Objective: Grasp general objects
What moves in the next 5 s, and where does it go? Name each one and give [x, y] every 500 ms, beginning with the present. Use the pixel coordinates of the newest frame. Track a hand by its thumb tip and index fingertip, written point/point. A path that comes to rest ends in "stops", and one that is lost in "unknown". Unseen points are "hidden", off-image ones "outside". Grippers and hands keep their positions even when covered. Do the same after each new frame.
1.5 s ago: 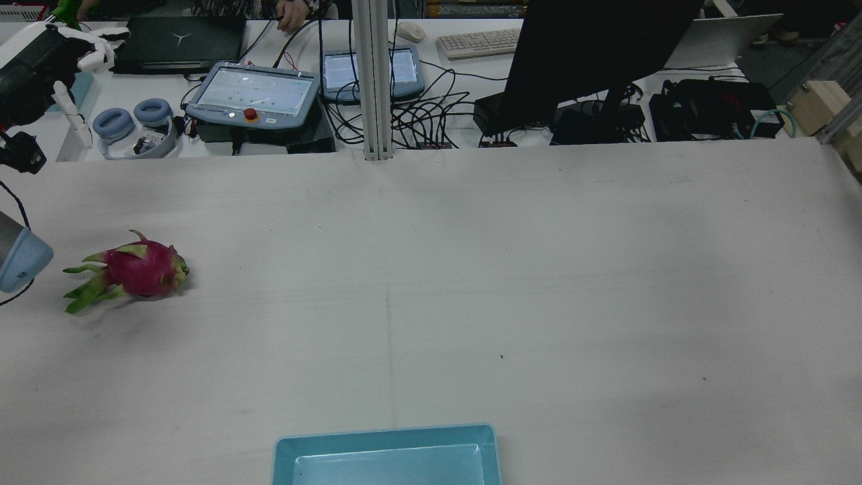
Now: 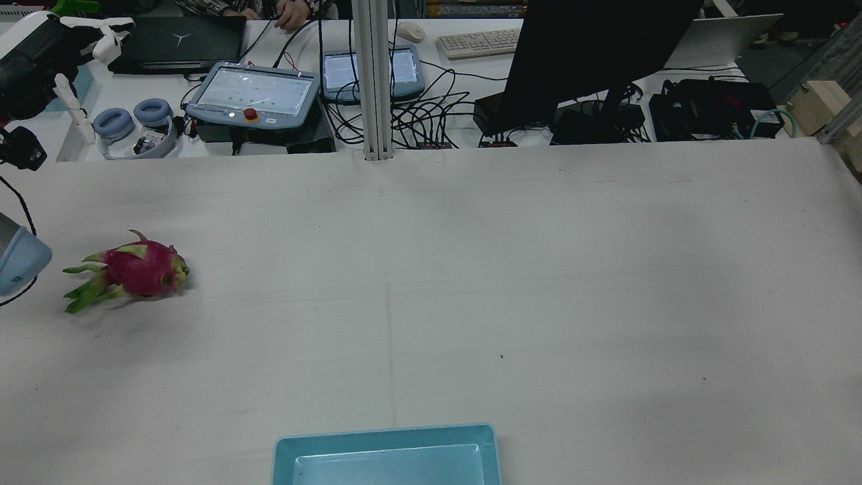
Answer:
pink dragon fruit: [137, 271] [137, 271] [137, 271] [137, 271] [137, 271] [137, 271] [137, 271] [140, 273] [141, 275] [147, 275] [156, 273]
white and black five-fingered robot hand: [92, 141]/[113, 57] [64, 183]/[88, 97] [61, 215]/[98, 132] [67, 235]/[119, 158] [73, 255]/[141, 183] [80, 277]/[157, 208] [88, 302]/[164, 234] [97, 319]/[173, 255] [99, 322]/[172, 262] [102, 319]/[173, 263] [107, 313]/[176, 261]

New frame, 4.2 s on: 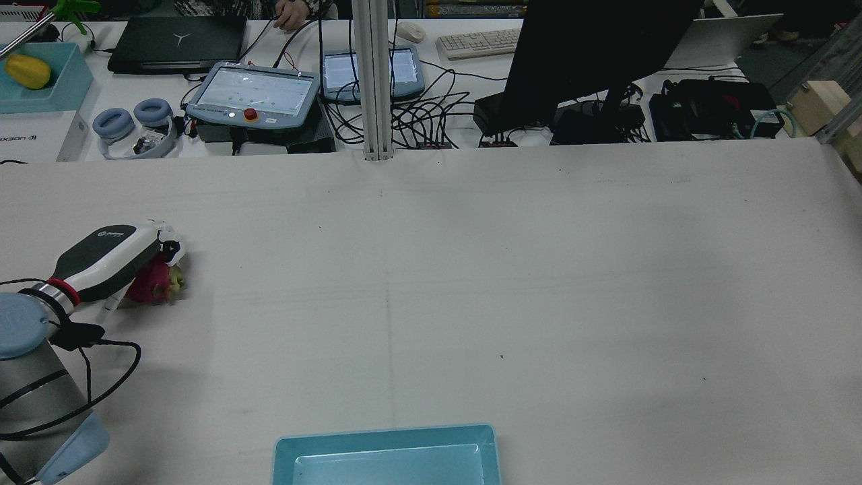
pink dragon fruit: [141, 276] [150, 274] [181, 278] [302, 324] [376, 389] [396, 414] hidden hidden hidden [385, 482] [385, 482]
white and black five-fingered robot hand: [100, 323]/[171, 264] [104, 317]/[174, 262] [129, 315]/[199, 265] [240, 349]/[314, 308] [307, 403]/[386, 375] [336, 442]/[415, 421] [361, 484]/[438, 481] [332, 479]/[411, 468] [303, 474]/[384, 454] [261, 440]/[339, 405] [197, 354]/[265, 294]

